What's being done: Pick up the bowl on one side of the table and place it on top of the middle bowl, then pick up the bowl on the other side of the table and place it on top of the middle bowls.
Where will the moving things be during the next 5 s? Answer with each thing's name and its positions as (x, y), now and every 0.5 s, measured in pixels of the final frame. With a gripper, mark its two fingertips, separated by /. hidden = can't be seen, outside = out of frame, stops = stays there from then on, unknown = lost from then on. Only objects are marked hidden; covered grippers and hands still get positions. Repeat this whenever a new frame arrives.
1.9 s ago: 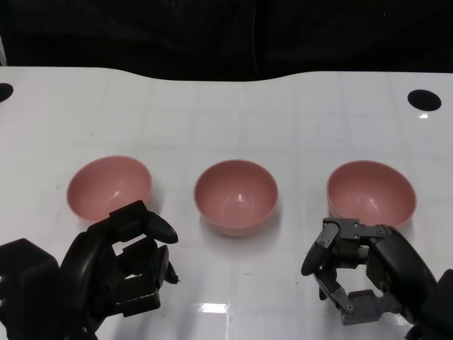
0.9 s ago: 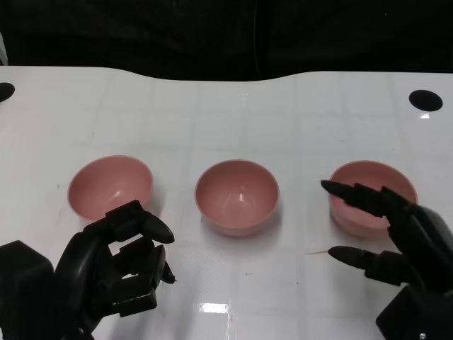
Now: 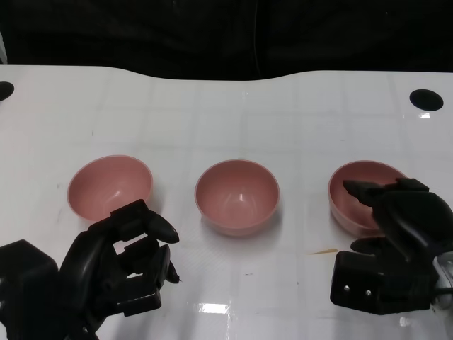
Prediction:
pink bowl: (371, 198) (373, 186) (314, 164) (255, 142) (236, 166) (232, 191) (232, 200) (234, 197) (235, 192) (235, 188) (233, 188)
left gripper: (167, 246)/(178, 240) (171, 244)/(182, 238) (172, 244)/(183, 239) (172, 244)/(184, 239) (175, 246)/(187, 242) (181, 248)/(190, 244) stops
right gripper: (350, 246)/(343, 183) (350, 226)/(345, 188) (299, 207)/(295, 171) (247, 189)/(246, 153) (234, 210)/(224, 175) (231, 234)/(212, 196) (236, 242)/(209, 186) (241, 249)/(214, 185) (246, 255)/(219, 187) (245, 255)/(220, 183) (240, 243)/(218, 165)

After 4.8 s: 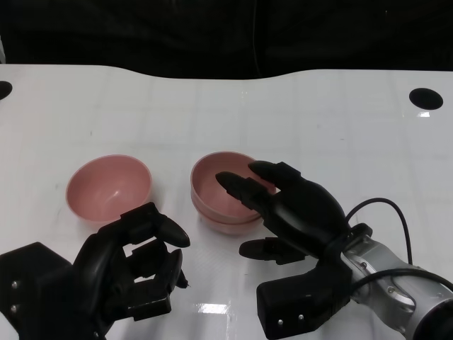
pink bowl: (110, 193) (110, 193) (110, 193) (110, 193) (110, 193) (110, 193) (110, 193) (110, 193) (98, 195) (99, 178) (137, 133)
left gripper: (179, 250)/(189, 245) (180, 250)/(188, 244) (178, 246)/(188, 242) (170, 244)/(183, 240) (166, 240)/(173, 226) (158, 241)/(155, 181) (123, 240)/(125, 159) (118, 234)/(124, 166) (112, 239)/(123, 196) (119, 219)/(129, 180) (155, 182)/(162, 138)
right gripper: (239, 249)/(216, 176) (240, 234)/(222, 149) (267, 247)/(248, 153) (302, 267)/(284, 190) (321, 258)/(301, 234) (338, 260)/(328, 259) (343, 258)/(335, 261) (343, 258)/(333, 262) (339, 260)/(330, 264) (336, 258)/(326, 261) (335, 260)/(324, 262)

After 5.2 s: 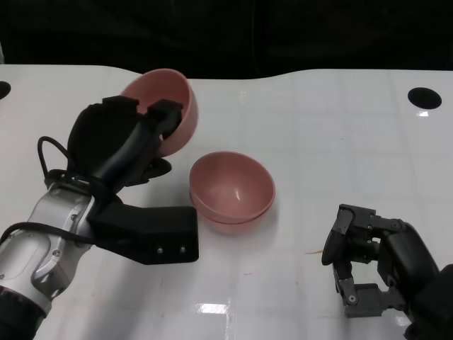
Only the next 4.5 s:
pink bowl: (233, 188) (233, 188) (233, 186) (231, 180) stops
pink bowl: (156, 113) (191, 137) (221, 160) (231, 176) (227, 174) stops
left gripper: (171, 166)/(178, 119) (194, 187)/(210, 146) (212, 207)/(239, 170) (214, 223)/(250, 182) (220, 235)/(256, 164) (205, 244)/(240, 162) (195, 242)/(210, 144) (173, 233)/(189, 195) (150, 236)/(167, 229) (142, 243)/(159, 242)

